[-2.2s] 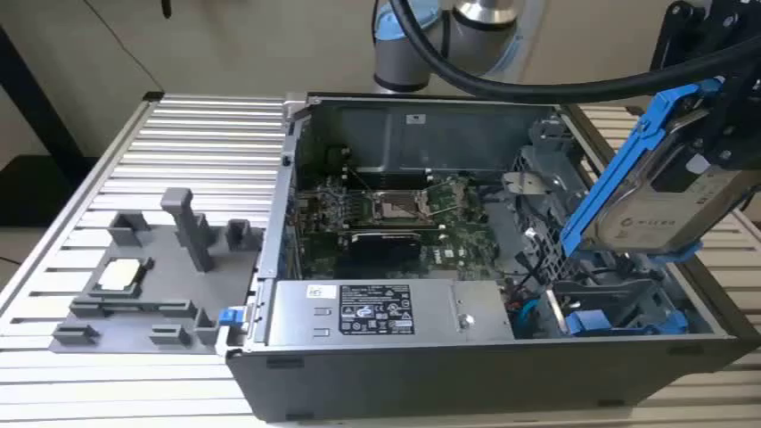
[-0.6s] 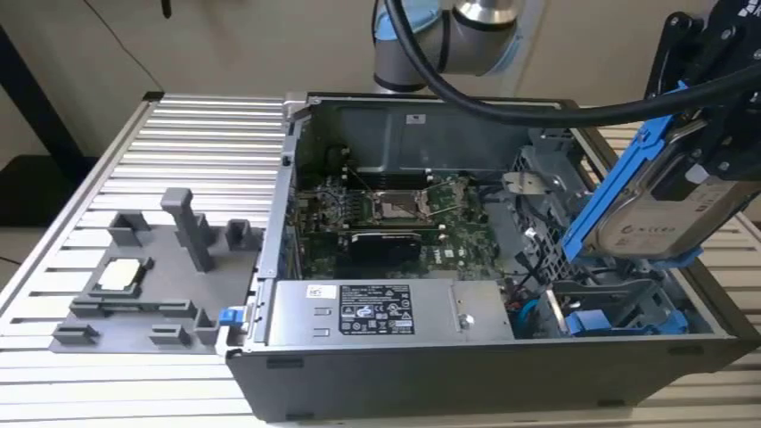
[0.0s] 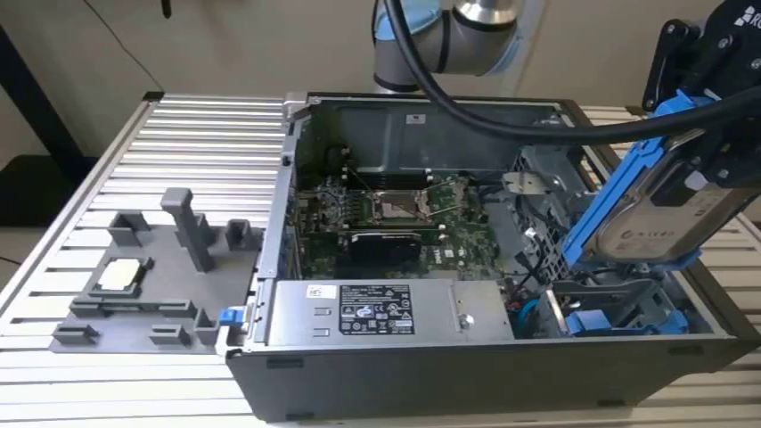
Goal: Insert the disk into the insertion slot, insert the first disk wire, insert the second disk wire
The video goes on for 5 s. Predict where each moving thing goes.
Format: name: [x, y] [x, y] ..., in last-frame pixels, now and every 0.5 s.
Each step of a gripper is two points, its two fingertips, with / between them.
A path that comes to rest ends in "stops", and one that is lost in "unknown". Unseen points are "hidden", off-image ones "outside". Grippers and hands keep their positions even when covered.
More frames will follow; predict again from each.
hard disk in blue caddy: [665, 194] [666, 202] [668, 211] [669, 219] [668, 225] [665, 232] [660, 238] [655, 243] [651, 246] [648, 249] [645, 252]
gripper: [646, 180]/[664, 201] [649, 188]/[667, 209] [651, 195]/[670, 217] [652, 201]/[671, 224] [653, 208]/[671, 230] [651, 215]/[669, 237] [646, 221]/[664, 244] [642, 226]/[660, 248] [638, 230]/[655, 252] [634, 232]/[650, 254] [631, 234]/[647, 255]

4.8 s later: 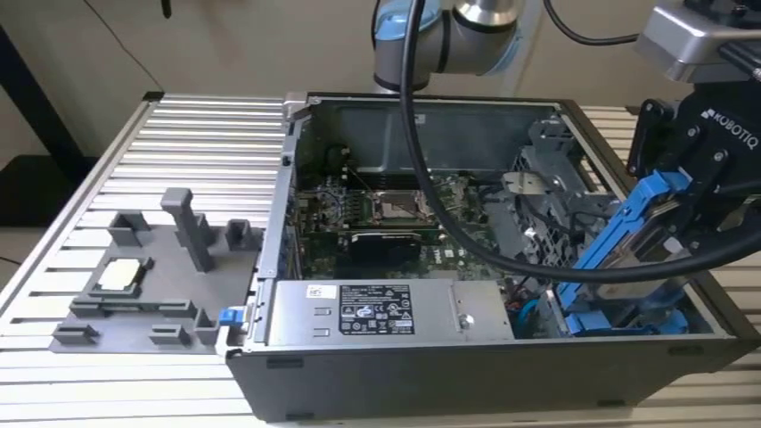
hard disk in blue caddy: [646, 251] [643, 253] [640, 256] [636, 257] [631, 259] [625, 261] [624, 261] [619, 269] [613, 281] [607, 292] [601, 304]
gripper: [632, 233]/[648, 255] [630, 235]/[646, 257] [629, 237]/[644, 259] [625, 239]/[640, 261] [620, 241]/[634, 262] [614, 245]/[628, 265] [614, 245]/[627, 266] [613, 245]/[627, 266] [611, 241]/[630, 269] [614, 237]/[633, 265] [618, 232]/[637, 259]

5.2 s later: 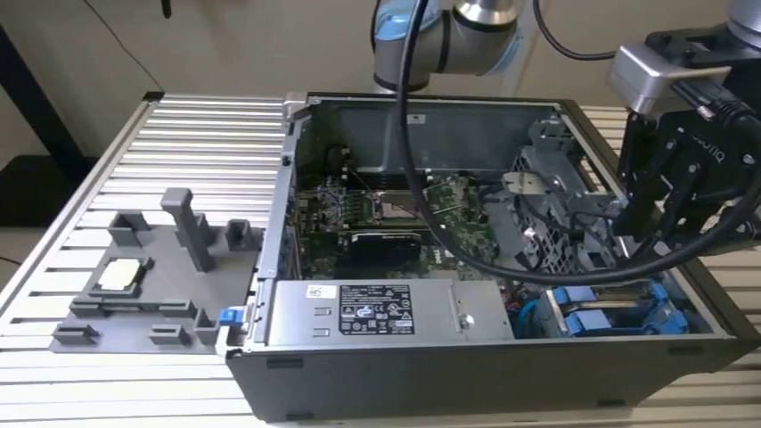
gripper: [623, 231]/[643, 258] [634, 227]/[654, 253] [638, 220]/[658, 246] [636, 216]/[657, 241] [635, 215]/[657, 239] [632, 211]/[655, 235] [632, 213]/[655, 237] [630, 216]/[653, 239] [630, 216]/[654, 239] [636, 223]/[646, 233] [638, 224]/[645, 231]

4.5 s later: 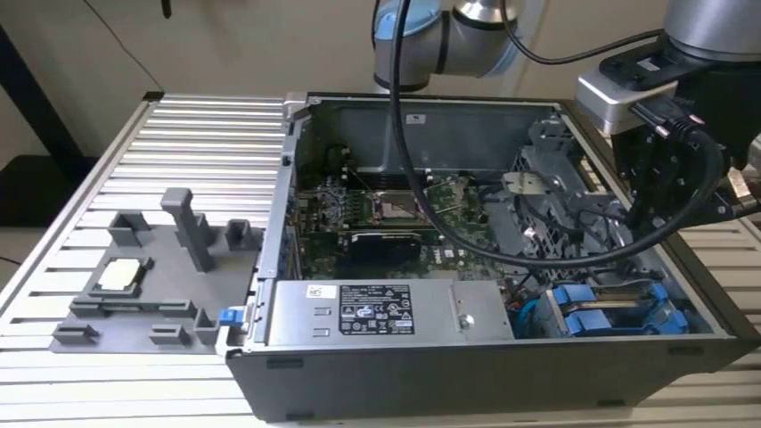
black disk wire: [590, 215] [590, 215] [590, 215] [590, 215] [592, 223] [594, 228] [597, 229] stops
gripper: [636, 223]/[646, 233] [638, 224]/[645, 231] [638, 224]/[645, 231] [636, 225]/[643, 232] [635, 236]/[642, 243] [645, 250]/[653, 258] [653, 261]/[661, 269] [659, 267]/[667, 275] [658, 266]/[666, 275] [651, 257]/[658, 265] [645, 247]/[651, 256]

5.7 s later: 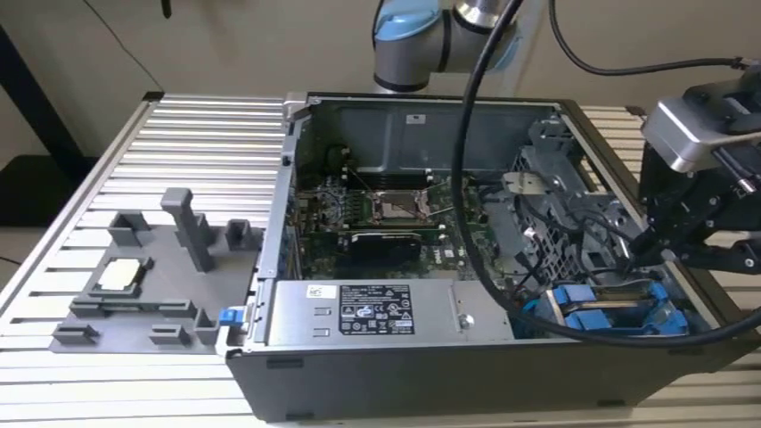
gripper: [641, 249]/[647, 257] [642, 250]/[648, 258] [642, 252]/[648, 260] [642, 254]/[647, 262] [641, 255]/[647, 264] [641, 257]/[646, 265] [639, 259]/[645, 267] [637, 259]/[642, 267] [636, 259]/[641, 268] [636, 264]/[641, 273] [635, 269]/[639, 277]

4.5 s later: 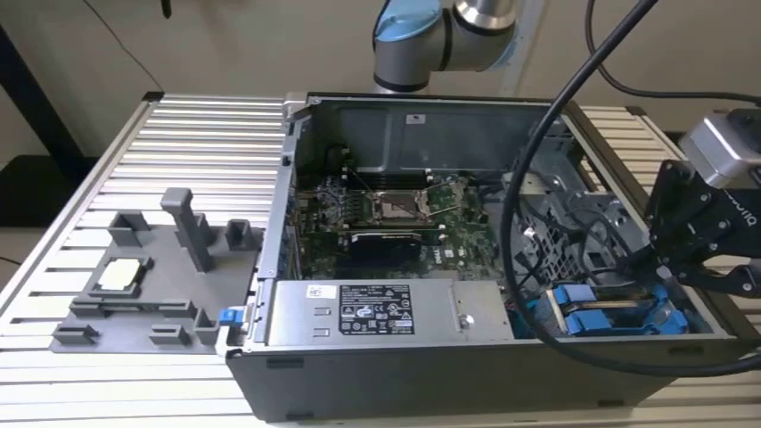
gripper: [636, 264]/[641, 273] [635, 269]/[639, 277] [634, 271]/[638, 279] [634, 272]/[638, 281] [633, 273]/[638, 281] [633, 274]/[637, 282] [632, 274]/[637, 283] [631, 276]/[635, 284] [629, 278]/[634, 287] stops

